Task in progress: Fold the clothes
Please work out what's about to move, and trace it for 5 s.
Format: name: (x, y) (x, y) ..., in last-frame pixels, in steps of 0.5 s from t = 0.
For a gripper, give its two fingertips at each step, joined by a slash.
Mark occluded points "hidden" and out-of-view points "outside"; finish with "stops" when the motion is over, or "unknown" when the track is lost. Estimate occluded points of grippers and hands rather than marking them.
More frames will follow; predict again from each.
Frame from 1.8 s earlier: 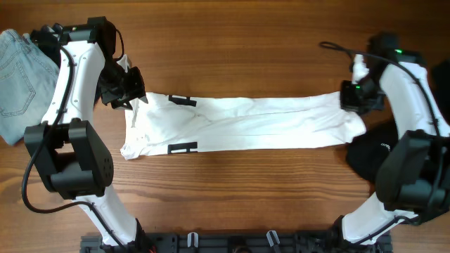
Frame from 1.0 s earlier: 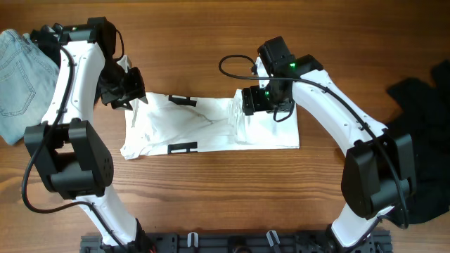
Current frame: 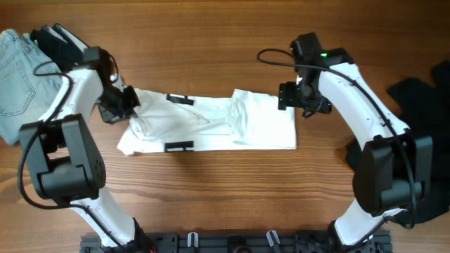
white shirt with black print: (209, 122) (201, 118) (207, 120) (210, 120) (222, 123) (231, 125) (231, 125) (242, 130) (241, 129) (237, 126) (237, 125)
robot's left gripper: (133, 116)/(134, 116) (183, 83)/(183, 83) (236, 108)/(247, 108) (84, 69)/(97, 54) (85, 72)/(98, 57) (93, 75)/(107, 60) (95, 75)/(110, 60) (103, 75)/(120, 61) (187, 93)/(208, 94) (191, 135)/(205, 136) (201, 85)/(228, 86)
robot's right gripper: (286, 105)/(316, 107) (318, 101)/(349, 107) (315, 101)/(348, 107) (210, 113)/(234, 100) (262, 123)/(265, 123) (254, 110)/(274, 108) (229, 118)/(242, 112) (271, 132)/(278, 132) (273, 133)/(281, 134) (269, 118)/(277, 119) (268, 109)/(290, 109)

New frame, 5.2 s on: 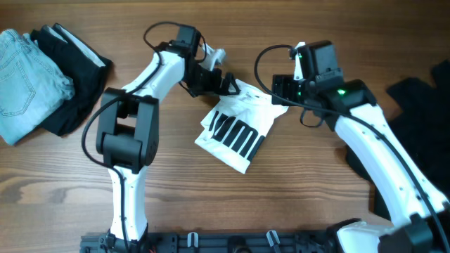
white shirt with black print: (238, 124) (218, 103) (63, 52) (39, 70) (39, 74) stops
robot's left gripper: (215, 90)/(238, 92) (214, 82)/(215, 82) (20, 39)/(20, 39) outside (111, 36)/(144, 29) (109, 106)/(145, 94) (93, 136)/(135, 125) (93, 137)/(135, 126) (93, 137)/(135, 126) (93, 137)/(135, 126) (93, 152)/(134, 142)
robot's right gripper: (271, 88)/(301, 87) (279, 90)/(310, 89) (280, 91)/(311, 91) (280, 91)/(311, 91) (277, 66)/(313, 67) (308, 107)/(349, 105) (303, 129)/(340, 130) (304, 136)/(342, 129) stops

